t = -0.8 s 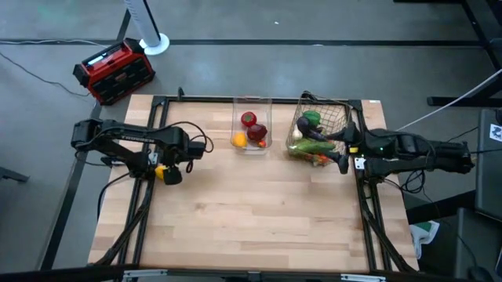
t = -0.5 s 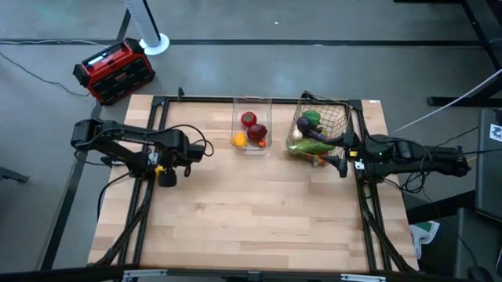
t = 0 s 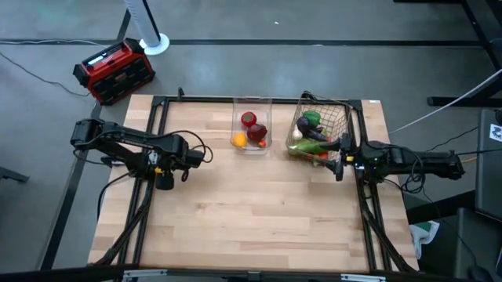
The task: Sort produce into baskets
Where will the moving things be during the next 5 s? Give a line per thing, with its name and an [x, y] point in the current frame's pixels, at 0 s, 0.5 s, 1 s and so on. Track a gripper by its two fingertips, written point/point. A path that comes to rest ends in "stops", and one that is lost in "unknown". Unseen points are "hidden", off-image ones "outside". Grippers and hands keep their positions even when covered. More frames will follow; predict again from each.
yellow lemon: [161, 172] [161, 172] [161, 172] [161, 173] [176, 174] [207, 172] [247, 153] [254, 131] [256, 137] [257, 143] [257, 146]
robot's left gripper: [164, 166]/[163, 178] [163, 167]/[163, 178] [163, 169]/[162, 180] [163, 170]/[163, 179] [177, 172]/[177, 181] [207, 169]/[208, 178] [249, 153]/[251, 162] [253, 125]/[256, 134] [251, 116]/[256, 128] [235, 115]/[238, 129] [205, 135]/[206, 149]

